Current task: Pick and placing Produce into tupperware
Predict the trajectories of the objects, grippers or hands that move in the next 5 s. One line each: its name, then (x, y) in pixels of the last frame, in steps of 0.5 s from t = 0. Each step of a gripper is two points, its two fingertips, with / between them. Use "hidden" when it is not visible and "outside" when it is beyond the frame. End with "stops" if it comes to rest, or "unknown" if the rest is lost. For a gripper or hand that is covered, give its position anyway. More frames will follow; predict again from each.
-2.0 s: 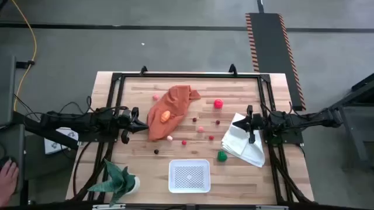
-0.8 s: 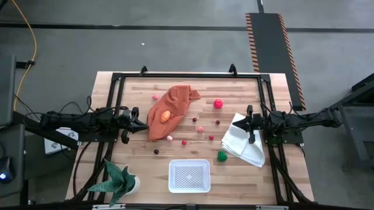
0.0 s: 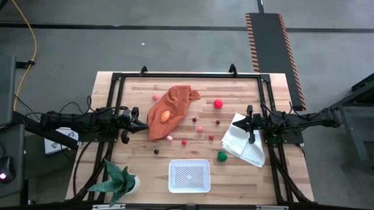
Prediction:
robot's left gripper: (149, 128)/(149, 128) (149, 127)/(149, 127) (149, 127)/(149, 127) (148, 123)/(148, 123) (148, 119)/(148, 119) (148, 119)/(148, 119) (148, 120)/(148, 120) (149, 122)/(149, 122) (148, 123)/(148, 123) (149, 126)/(149, 126) (149, 126)/(149, 126)
robot's right gripper: (232, 124)/(232, 124) (232, 124)/(232, 124) (232, 124)/(232, 124) (237, 118)/(237, 118) (244, 104)/(244, 104) (230, 107)/(230, 107) (215, 109)/(215, 109) (215, 105)/(215, 105) (218, 108)/(222, 106) (218, 114)/(222, 111) (215, 117)/(218, 114)

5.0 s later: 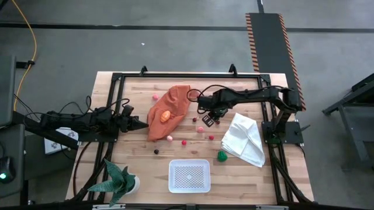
robot's right gripper: (215, 117)/(218, 114) (219, 124)/(222, 121) (218, 123)/(222, 121) (216, 120)/(220, 118) (214, 120)/(218, 117) (216, 121)/(219, 118) (215, 123)/(219, 119) (216, 126)/(219, 122) (216, 125)/(219, 122) (217, 124)/(219, 122) (214, 122)/(216, 120)

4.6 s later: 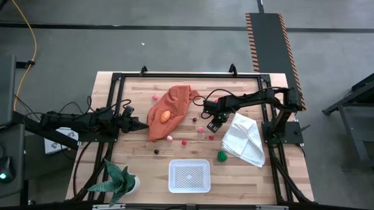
dark red cherry: hidden hidden hidden hidden hidden (216, 83) (219, 82) (219, 105) (218, 134) hidden hidden
robot's right gripper: (217, 124)/(219, 122) (213, 121)/(214, 119) (208, 113)/(210, 111) (204, 104)/(206, 102) (211, 96)/(212, 93) (216, 86)/(217, 83) (218, 86)/(219, 82) (216, 97)/(216, 93) (215, 135)/(213, 130) (220, 159)/(217, 154) (207, 178)/(205, 174)

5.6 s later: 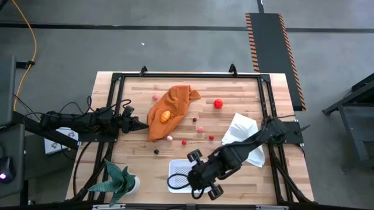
robot's right gripper: (196, 181)/(194, 176) (190, 176)/(189, 173) (190, 178)/(188, 174) (187, 180)/(185, 176) (187, 179)/(186, 175) (189, 179)/(186, 174) (189, 180)/(186, 174) (193, 178)/(190, 172) (190, 178)/(186, 171) (199, 170)/(195, 162) (219, 158)/(214, 149)

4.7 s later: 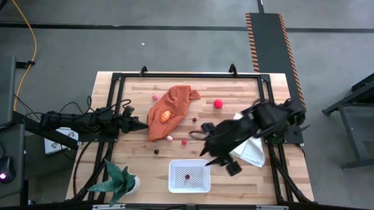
robot's right gripper: (207, 165)/(202, 157) (224, 155)/(219, 146) (210, 121)/(207, 112) (207, 88)/(207, 80) (215, 65)/(217, 59) (222, 78)/(224, 72) (212, 94)/(214, 90) (212, 114)/(213, 109) (213, 129)/(214, 123) (213, 136)/(213, 130) (210, 135)/(211, 129)

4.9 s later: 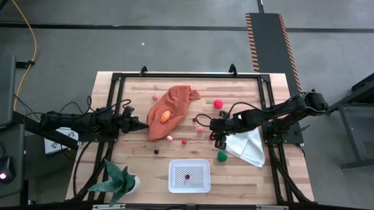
robot's right gripper: (211, 136)/(212, 130) (214, 136)/(215, 131) (214, 143)/(215, 137) (213, 142)/(214, 136) (212, 142)/(213, 135) (211, 140)/(212, 135) (212, 142)/(212, 137) (211, 142)/(211, 136) (211, 140)/(211, 137) (208, 139)/(209, 136) (212, 136)/(213, 133)

